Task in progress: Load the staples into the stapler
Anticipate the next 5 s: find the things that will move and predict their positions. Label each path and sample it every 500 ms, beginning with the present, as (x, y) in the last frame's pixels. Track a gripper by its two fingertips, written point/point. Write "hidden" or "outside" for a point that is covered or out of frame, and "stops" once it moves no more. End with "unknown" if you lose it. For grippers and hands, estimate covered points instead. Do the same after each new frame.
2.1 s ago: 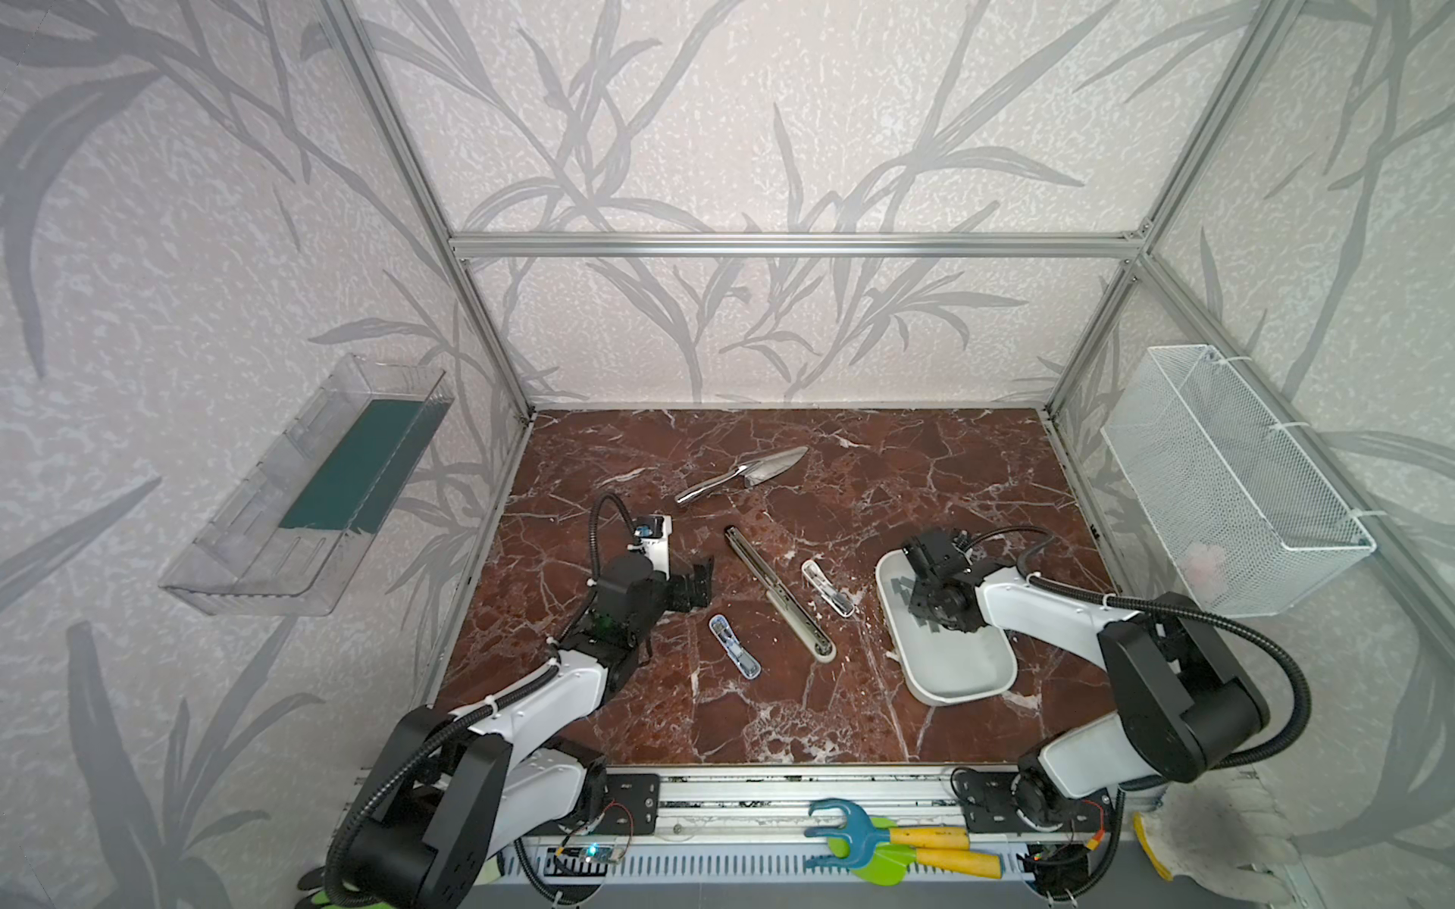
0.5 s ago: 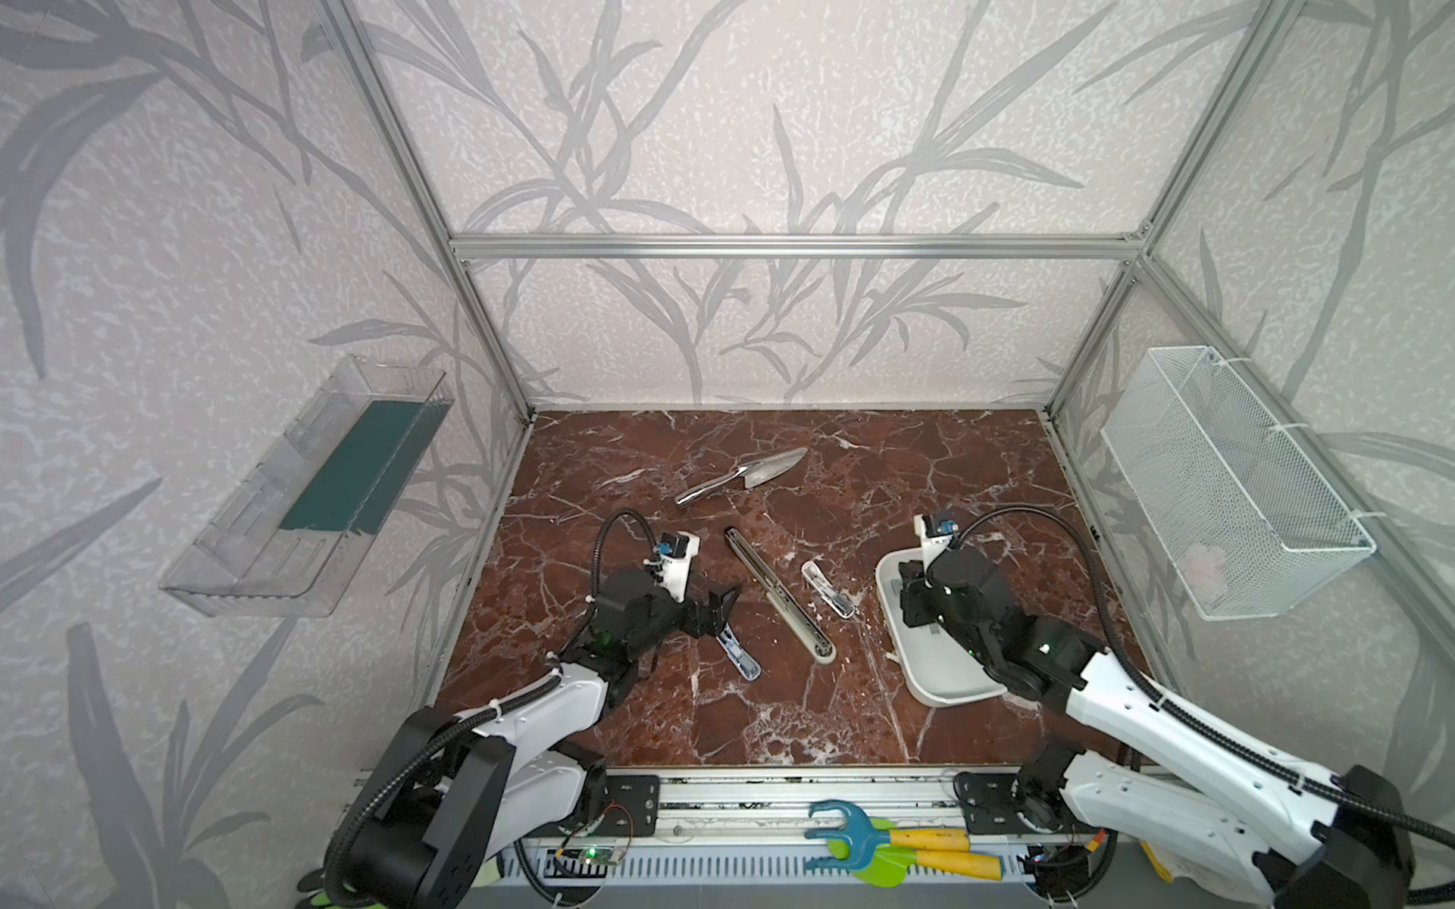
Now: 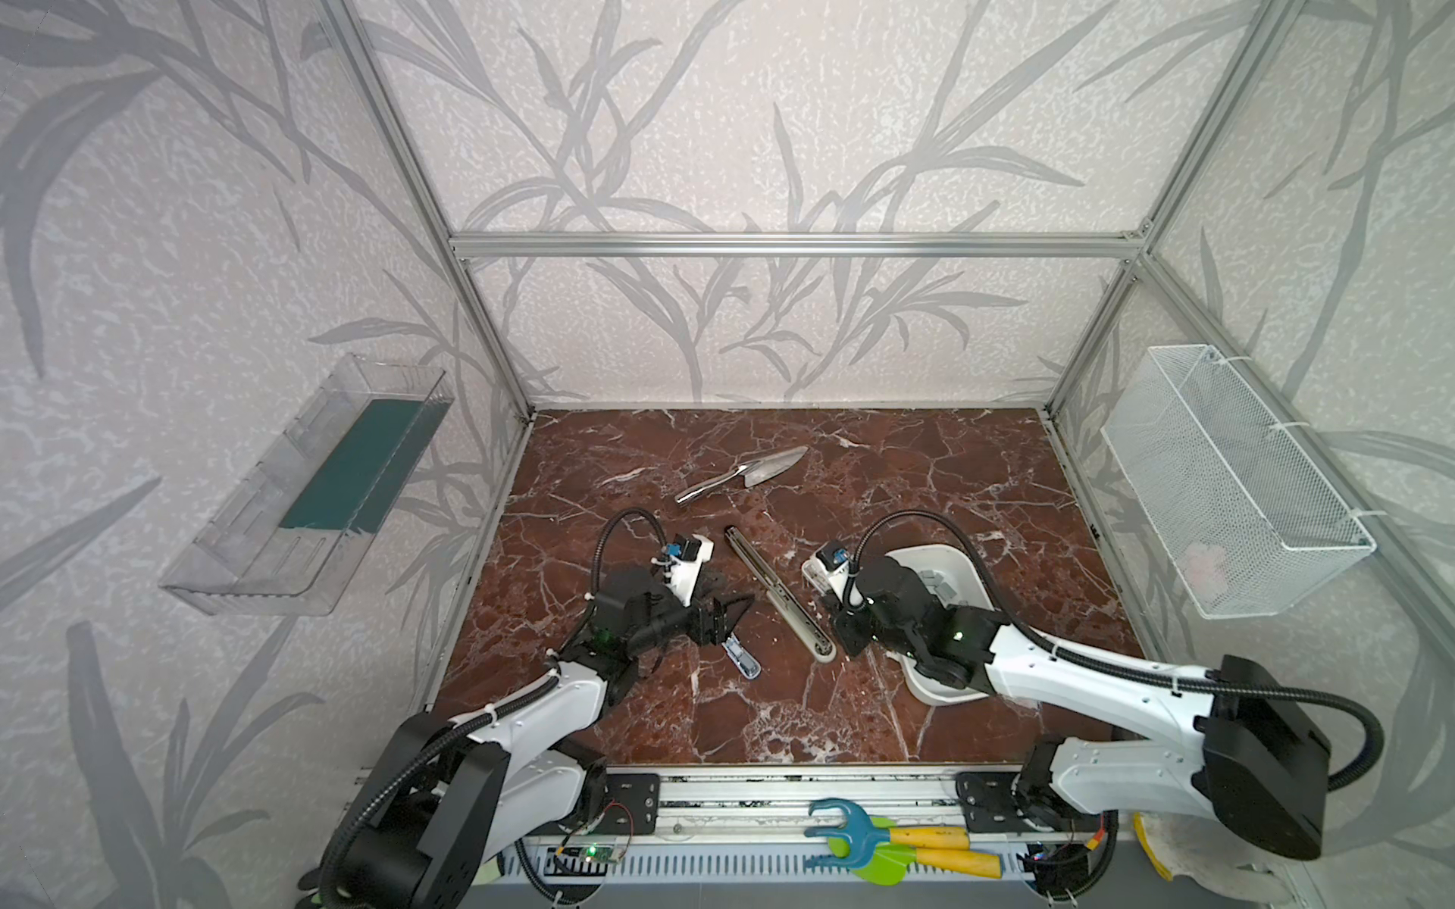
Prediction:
robot's right gripper: (822, 599)/(826, 596) (795, 609)/(798, 606) (800, 608)/(804, 605) (800, 611)/(804, 607) (801, 612)/(804, 609) (801, 614)/(805, 611) (801, 615)/(805, 612) (802, 617)/(806, 614) (805, 621)/(808, 618) stops

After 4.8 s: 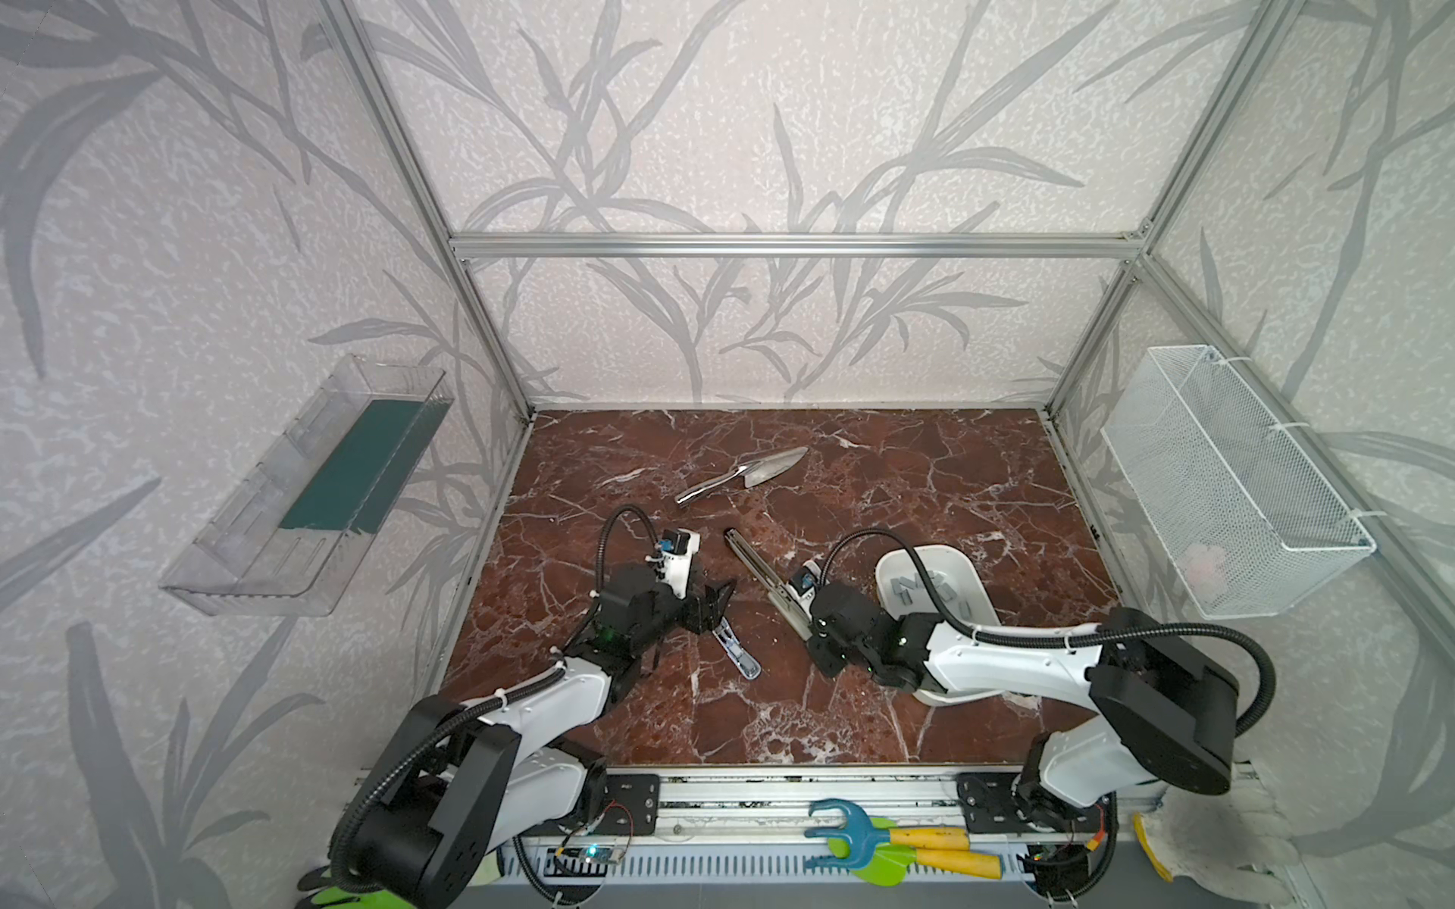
robot's right gripper: (811, 627)/(811, 627) (813, 628)/(823, 619) (820, 638)/(828, 632) (815, 641)/(824, 634) (809, 641)/(822, 631) (808, 640)/(819, 631) (812, 637)/(817, 633) (815, 617)/(818, 615) (785, 654)/(800, 638) (771, 672)/(788, 650) (778, 666)/(788, 654)

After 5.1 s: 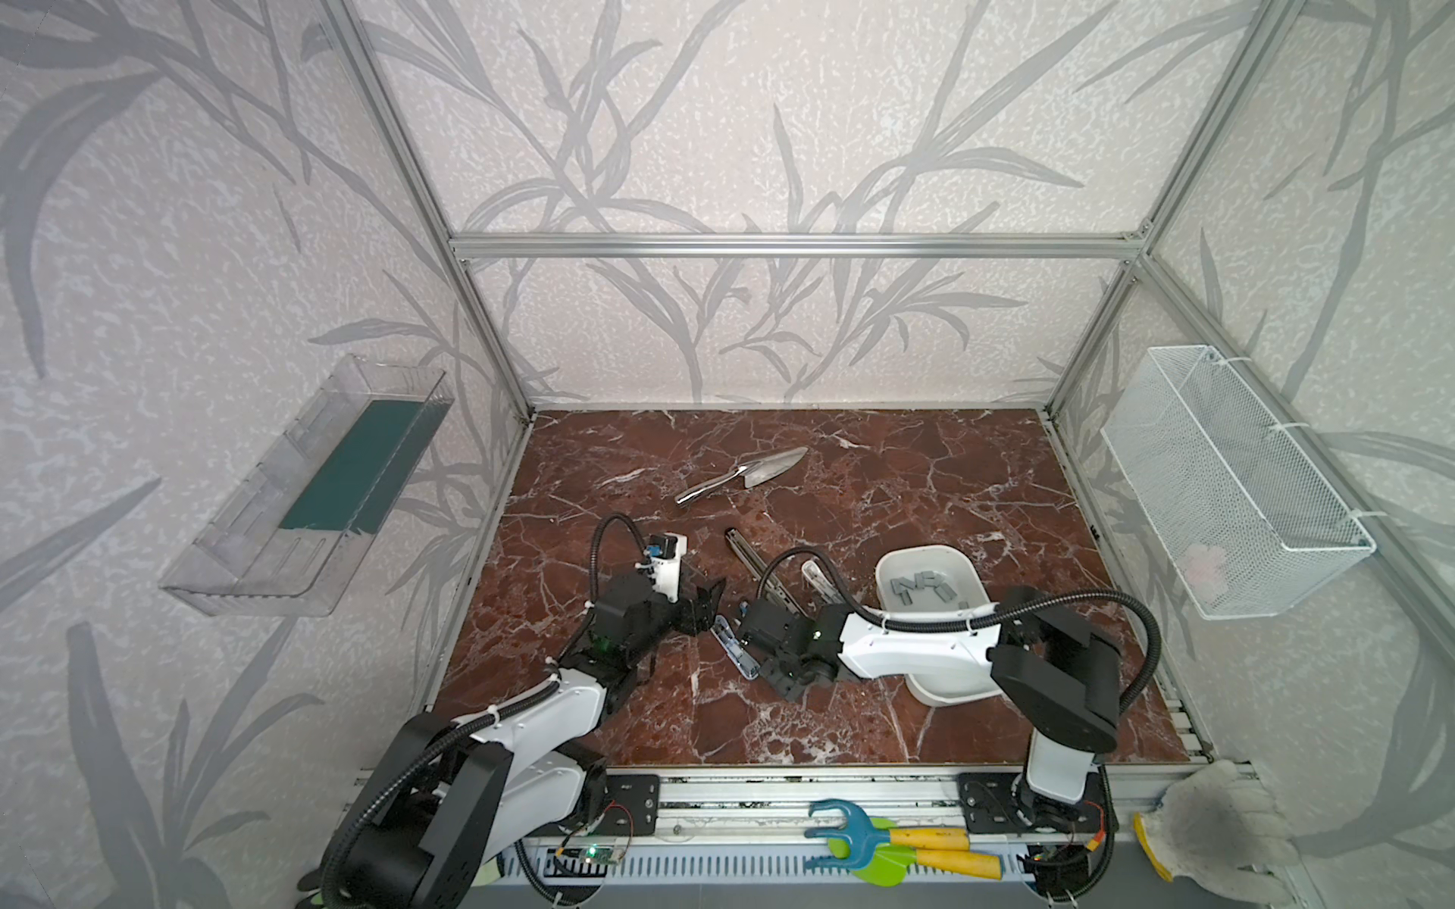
robot's left gripper: (692, 569)/(726, 579) (693, 569)/(726, 580) (693, 569)/(726, 580) (693, 569)/(726, 580) (693, 569)/(726, 580) (694, 569)/(726, 580) (691, 567)/(725, 576) (673, 546)/(709, 550) (650, 528)/(690, 528) stops
robot's right gripper: (779, 665)/(788, 655) (781, 665)/(793, 651) (783, 674)/(798, 658) (784, 674)/(793, 664) (784, 671)/(794, 661) (787, 670)/(793, 665) (895, 577)/(903, 575) (932, 599)/(939, 599) (915, 606)/(924, 605) (919, 604)/(937, 604) (925, 619)/(938, 619)

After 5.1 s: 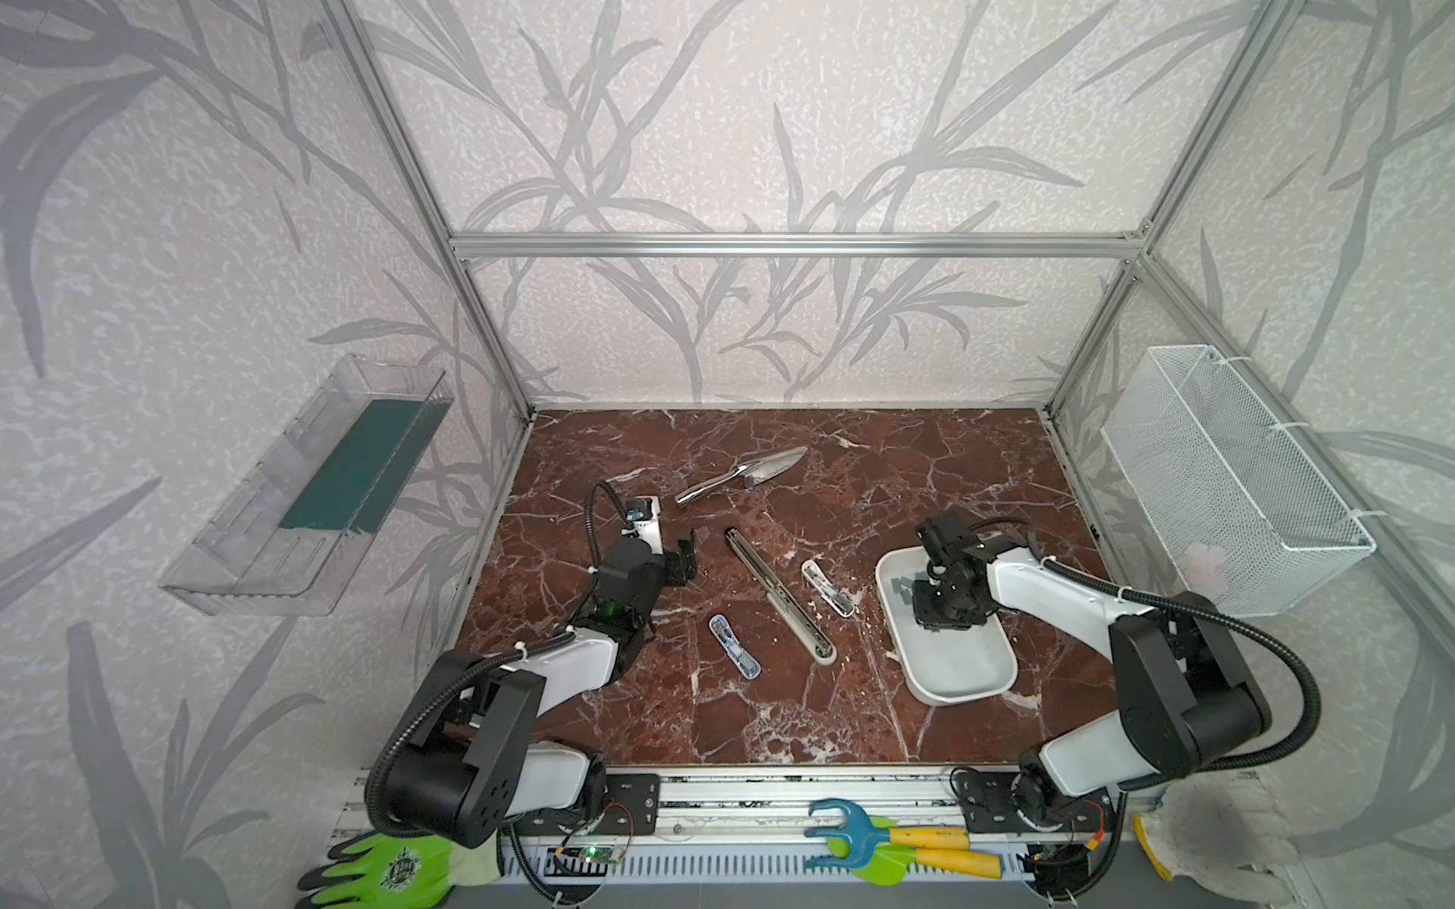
robot's left gripper: (651, 529)/(691, 529) (653, 529)/(692, 529) (653, 529)/(693, 529) (654, 529)/(693, 530) (654, 529)/(693, 530) (667, 531)/(704, 536) (677, 544)/(711, 549) (661, 534)/(691, 536) (674, 529)/(702, 536) stops
robot's right gripper: (925, 619)/(938, 619) (931, 618)/(940, 618) (928, 618)/(937, 618) (926, 615)/(936, 615) (927, 615)/(934, 615) (933, 587)/(939, 587) (838, 577)/(843, 573) (805, 599)/(808, 595) (811, 615)/(815, 611) (809, 629)/(813, 625) (805, 631)/(809, 627)

